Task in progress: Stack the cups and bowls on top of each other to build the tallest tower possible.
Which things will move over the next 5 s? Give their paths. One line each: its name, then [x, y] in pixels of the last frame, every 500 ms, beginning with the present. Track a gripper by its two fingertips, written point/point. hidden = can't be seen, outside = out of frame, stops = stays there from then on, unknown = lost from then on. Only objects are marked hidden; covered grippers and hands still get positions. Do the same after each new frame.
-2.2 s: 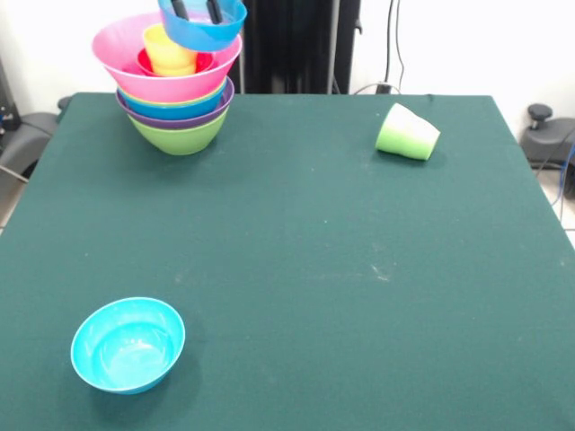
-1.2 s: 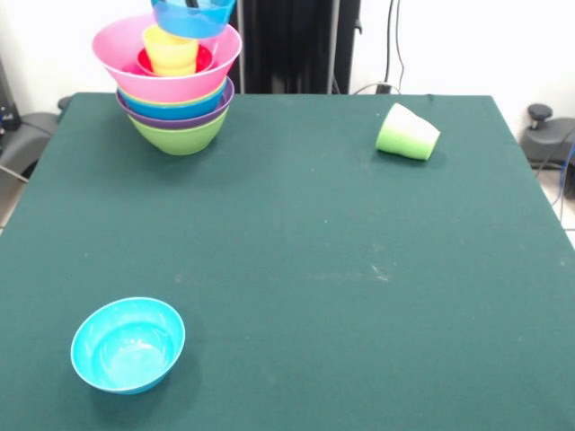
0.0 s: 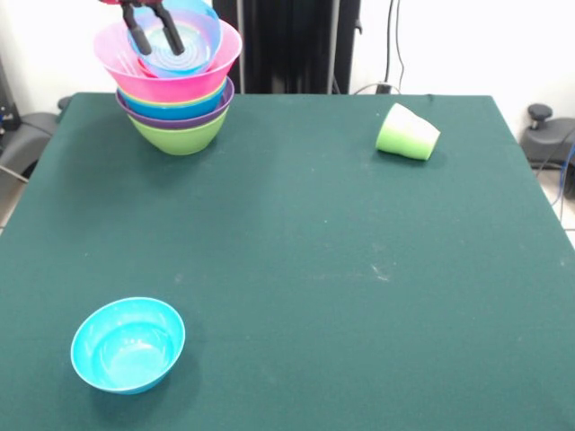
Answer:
gripper: [176, 50]/[152, 50] [171, 36]/[147, 37] outside outside [233, 15]/[203, 17] [271, 55]/[241, 58] [305, 66]/[273, 70] [374, 78]/[340, 82] [427, 93]/[393, 99] [433, 123]/[397, 127] [411, 157]/[411, 157]

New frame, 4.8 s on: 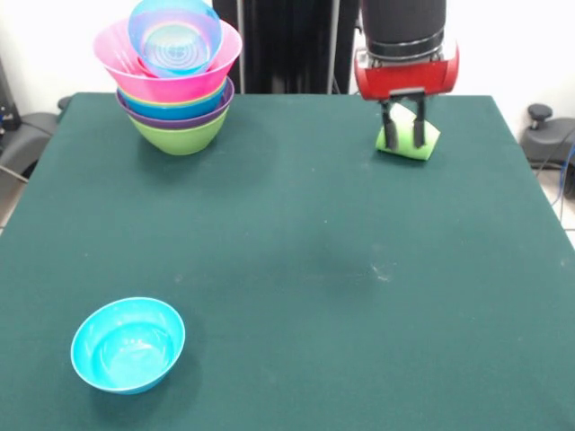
gripper: [422, 147]/[399, 148] [411, 167]/[411, 167] [403, 178]/[403, 178] [359, 187]/[359, 187] [335, 235]/[335, 235] [306, 244]/[306, 244] [252, 237]/[252, 237] [221, 263]/[187, 262] [210, 280]/[167, 279] [186, 345]/[141, 341] [189, 426]/[140, 421]

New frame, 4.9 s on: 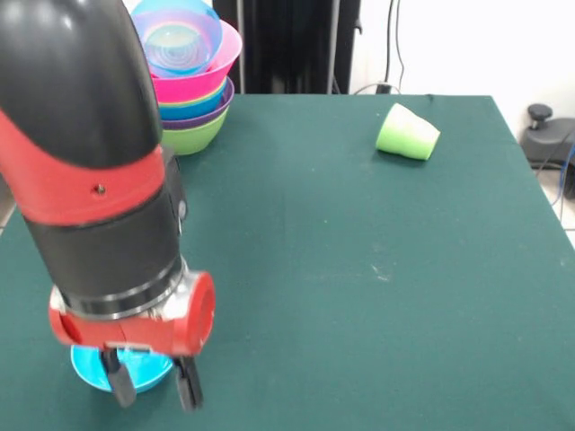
gripper: [188, 413]/[139, 407] outside outside/[153, 427] [182, 416]/[124, 411] [176, 401]/[116, 397] [192, 346]/[136, 346] [181, 324]/[128, 324] [165, 350]/[114, 349] [164, 356]/[116, 355] [190, 318]/[143, 319] [223, 322]/[175, 324]

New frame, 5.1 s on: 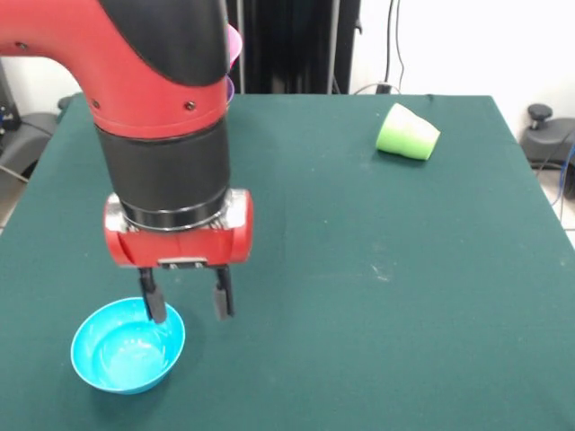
gripper: [224, 322]/[175, 324] [248, 350]/[203, 352] [253, 353]/[210, 355] [226, 344]/[179, 345] [208, 334]/[159, 335] [180, 323]/[133, 322] [156, 331]/[110, 329] [177, 333]/[131, 333] [198, 334]/[151, 334] [217, 350]/[173, 350] [209, 357]/[167, 357]

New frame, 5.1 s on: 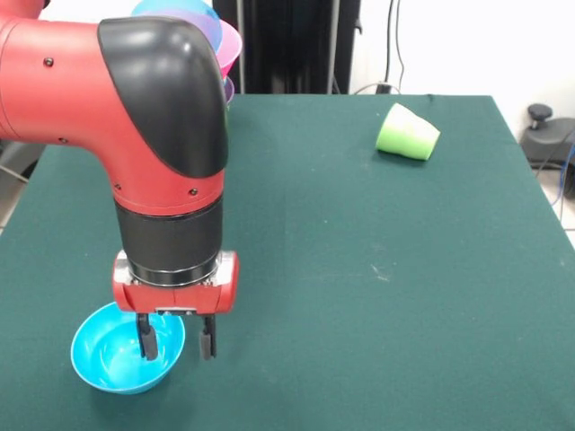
gripper: [203, 357]/[160, 357] [194, 356]/[152, 355] [167, 352]/[167, 352] [246, 344]/[226, 344] [312, 337]/[267, 339] [291, 330]/[245, 330] [275, 327]/[230, 326] [252, 336]/[207, 334] [220, 343]/[175, 340] [205, 346]/[163, 343] [198, 353]/[157, 350]

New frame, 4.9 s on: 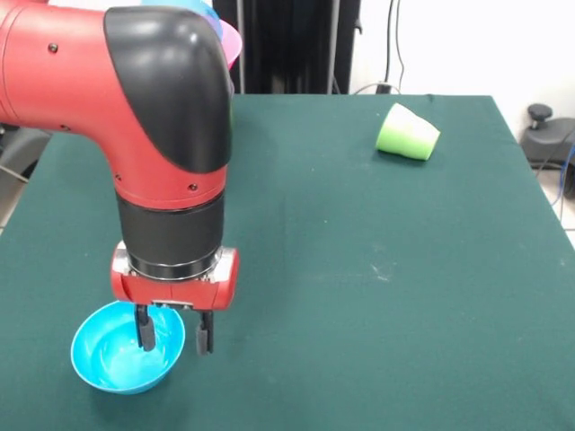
opaque turquoise bowl: [128, 346] [128, 346] [128, 346] [123, 348] [118, 342] [148, 312] [196, 268] [226, 222] [238, 176] [236, 128] [238, 81]
gripper: [200, 352]/[158, 348] [200, 354]/[161, 350] [206, 355]/[167, 351] [177, 357]/[173, 356] [163, 353]/[163, 353] [192, 317]/[192, 317] [252, 269]/[252, 269] [284, 220]/[284, 220] [293, 171]/[293, 171] [286, 121]/[286, 121] [285, 71]/[285, 71]

